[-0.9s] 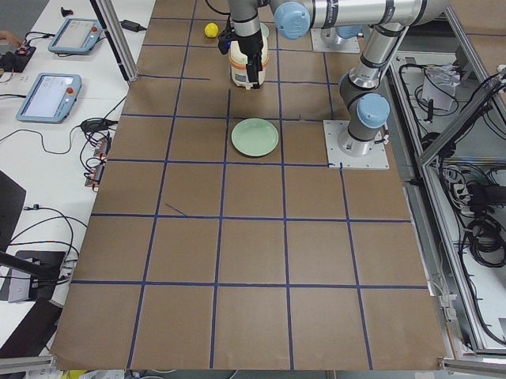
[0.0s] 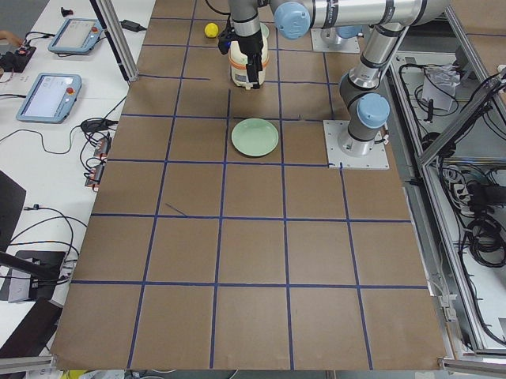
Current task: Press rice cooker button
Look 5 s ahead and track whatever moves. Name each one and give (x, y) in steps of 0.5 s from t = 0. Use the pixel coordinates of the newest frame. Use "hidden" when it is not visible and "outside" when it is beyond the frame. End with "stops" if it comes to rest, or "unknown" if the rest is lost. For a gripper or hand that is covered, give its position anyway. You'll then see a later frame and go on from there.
white rice cooker lid: (248, 50) (248, 50) (248, 50) (248, 50) (248, 50) (248, 50) (248, 50) (249, 49) (254, 43) (258, 38) (262, 34)

